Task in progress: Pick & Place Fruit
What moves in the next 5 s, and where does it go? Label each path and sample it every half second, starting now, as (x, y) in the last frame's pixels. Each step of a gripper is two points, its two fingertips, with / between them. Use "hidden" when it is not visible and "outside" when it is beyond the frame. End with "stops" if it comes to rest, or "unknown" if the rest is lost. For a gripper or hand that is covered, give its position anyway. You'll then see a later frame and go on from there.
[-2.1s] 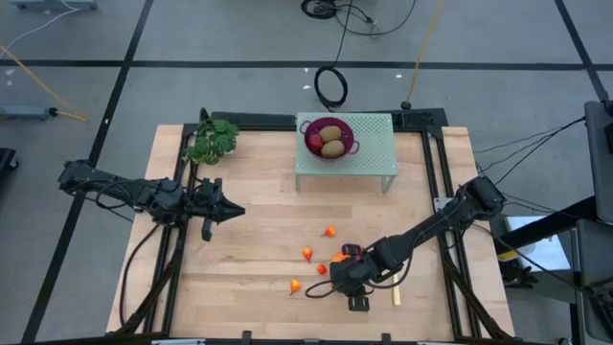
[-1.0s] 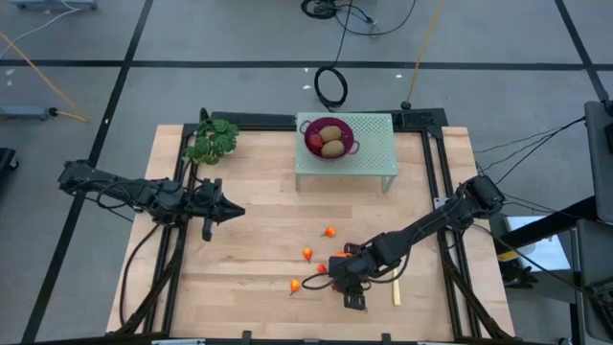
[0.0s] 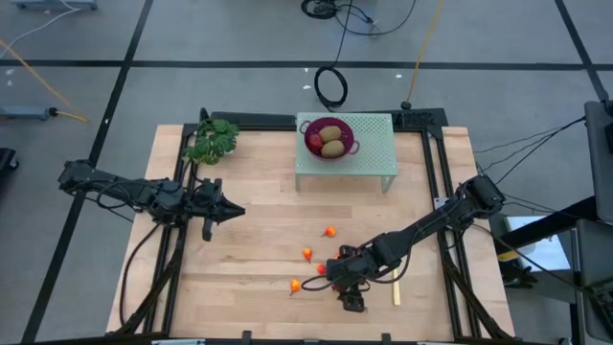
dark red round fruit: (340, 285) hidden hidden hidden hidden hidden hidden hidden hidden hidden (327, 153)
robot's right gripper: (337, 299)/(336, 280) (339, 300)/(336, 280) (339, 299)/(336, 280) (340, 297)/(336, 278) (342, 297)/(338, 279) (342, 296)/(337, 277) (342, 295)/(337, 277) (341, 293)/(338, 280) (337, 295)/(334, 281) (315, 257)/(317, 243) (320, 180)/(325, 166)

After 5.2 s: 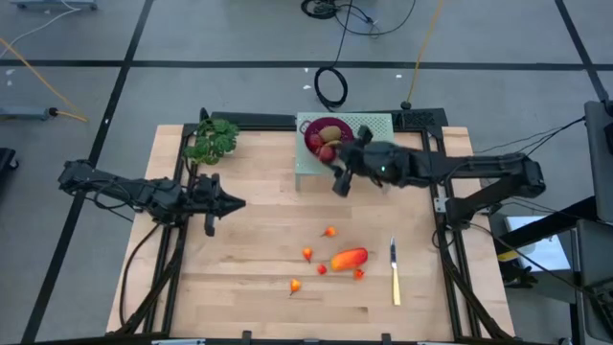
dark red round fruit: (327, 153) (333, 133) (337, 136) (338, 132) (342, 134) stops
robot's right gripper: (324, 158)/(331, 145) (331, 135)/(339, 124) (334, 138)/(341, 127) (335, 135)/(342, 124) (335, 138)/(344, 124) (332, 132)/(343, 116) (337, 161)/(342, 144) (336, 197)/(337, 188) (335, 237)/(335, 232) (341, 253)/(341, 240) (350, 265)/(347, 244)

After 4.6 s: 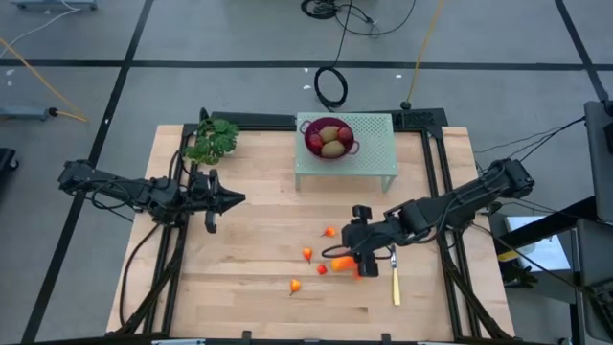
robot's right gripper: (345, 255)/(344, 240) (352, 267)/(348, 246) (351, 272)/(345, 250) (350, 272)/(344, 249) (351, 272)/(343, 249) (351, 273)/(343, 248) (348, 274)/(341, 248) stops

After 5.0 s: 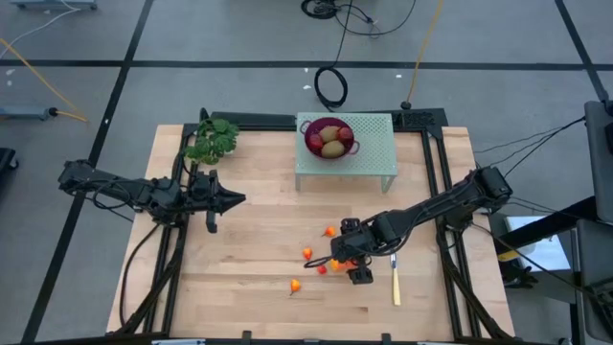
red-orange mango: (350, 259) (350, 259) (350, 259) (349, 259) (348, 257) (348, 254) (347, 232) (345, 183) (342, 142) (338, 131) (333, 120)
robot's right gripper: (345, 273)/(341, 247) (346, 273)/(342, 248) (349, 273)/(344, 249) (348, 273)/(343, 249) (348, 268)/(344, 250) (347, 265)/(346, 251) (339, 251)/(342, 237) (335, 192)/(343, 185) (340, 134)/(347, 128) (328, 115)/(336, 106) (328, 115)/(334, 100)

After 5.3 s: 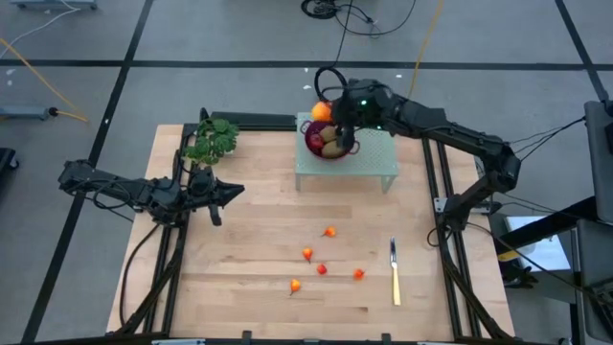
robot's right gripper: (328, 119)/(331, 103) (324, 126)/(325, 111) (324, 127)/(326, 110) (329, 131)/(330, 114) (328, 130)/(330, 111) (331, 128)/(333, 108) (334, 125)/(337, 105) (330, 145)/(335, 124) (327, 167)/(332, 152) (343, 176)/(343, 175) (365, 209)/(365, 209)

